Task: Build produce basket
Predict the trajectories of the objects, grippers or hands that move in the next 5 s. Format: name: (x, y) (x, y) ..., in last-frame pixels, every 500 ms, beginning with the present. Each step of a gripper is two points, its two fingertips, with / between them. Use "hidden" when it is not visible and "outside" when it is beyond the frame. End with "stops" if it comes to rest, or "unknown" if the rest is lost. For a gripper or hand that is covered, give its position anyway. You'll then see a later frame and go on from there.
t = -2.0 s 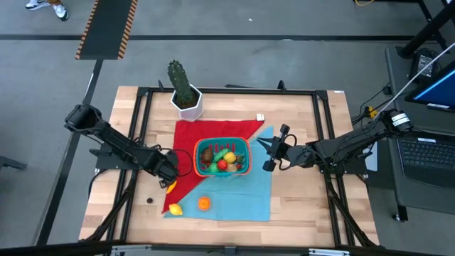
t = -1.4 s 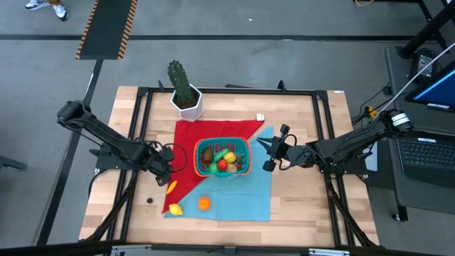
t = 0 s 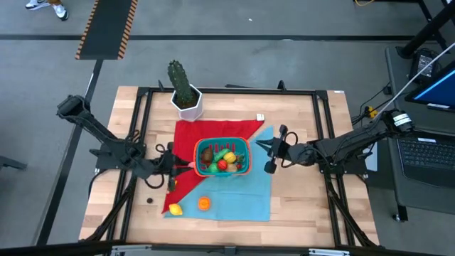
small pink peach: (191, 165) (203, 160) (214, 154) (219, 151) (218, 150) hidden (221, 157) stops
robot's left gripper: (194, 165)/(194, 167) (208, 159)/(208, 160) (221, 154)/(222, 156) (216, 149)/(216, 151) (220, 151)/(220, 153) (221, 152)/(221, 156) (221, 150)/(221, 157) (216, 156)/(216, 163) (208, 176)/(207, 184) (204, 177)/(202, 192) (205, 183)/(204, 198)

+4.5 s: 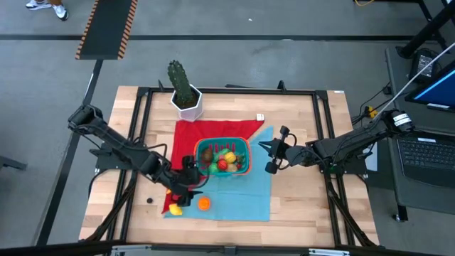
robot's left gripper: (204, 177)/(202, 192) (205, 183)/(204, 198) (205, 195)/(206, 210) (205, 196)/(206, 211) (207, 196)/(208, 211) (206, 196)/(207, 211) (204, 198)/(205, 212) (203, 197)/(204, 211) (204, 196)/(205, 210) stops

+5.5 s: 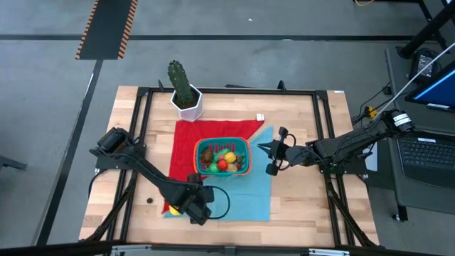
orange fruit: hidden hidden (219, 203) (223, 188) (229, 168) (229, 158) (225, 150) stops
robot's left gripper: (204, 191)/(205, 203) (206, 195)/(207, 208) (220, 201)/(219, 213) (227, 186)/(228, 198) (232, 162)/(235, 173) (232, 150)/(235, 161) (225, 144)/(227, 154) (225, 144)/(227, 154) (230, 147)/(231, 157) stops
robot's right gripper: (258, 146)/(258, 145) (257, 151)/(257, 150) (257, 157)/(258, 156) (261, 147)/(262, 146) (264, 141)/(264, 141) (258, 157)/(259, 156) (259, 158)/(259, 157) (258, 155)/(259, 154) stops

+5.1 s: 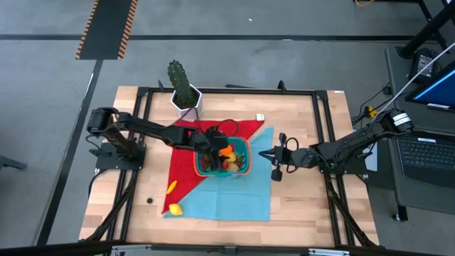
robot's left gripper: (228, 145)/(230, 158) (206, 157)/(208, 171) (193, 179)/(194, 194) (176, 175)/(181, 188) (173, 180)/(179, 192) (171, 183)/(177, 195) (163, 186)/(169, 194) (167, 181)/(170, 187) (167, 181)/(168, 184) (167, 179)/(170, 185) (170, 179)/(173, 186)

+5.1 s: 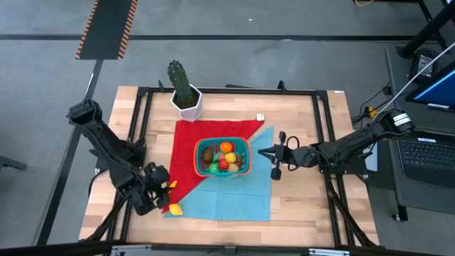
small yellow banana: (171, 187) (171, 187) (171, 187) (171, 187) (171, 187) (172, 186) (173, 185) (174, 186) (173, 183) (180, 182) (188, 181)
robot's left gripper: (170, 181)/(174, 188) (171, 184)/(174, 190) (172, 185)/(174, 191) (172, 186)/(174, 190) (172, 186)/(174, 191) (172, 185)/(175, 189) (172, 186)/(173, 188) (172, 189)/(173, 190) (173, 186)/(173, 187) (182, 181)/(183, 181) (187, 185)/(188, 186)

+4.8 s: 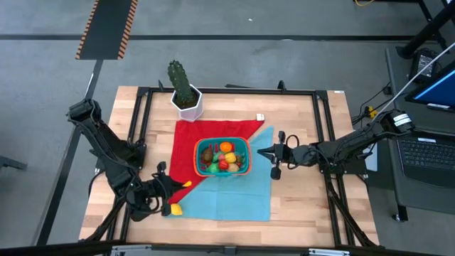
small yellow banana: (185, 185) (193, 174) (211, 165) (215, 154) (214, 148) hidden hidden (215, 153) stops
robot's left gripper: (187, 186)/(187, 186) (195, 175)/(195, 175) (212, 165)/(212, 165) (216, 155)/(216, 155) (213, 148)/(213, 148) (214, 151)/(214, 151) (213, 150)/(213, 153) (209, 156)/(210, 159) (201, 176)/(201, 178) (200, 177)/(201, 179) (196, 178)/(196, 188)

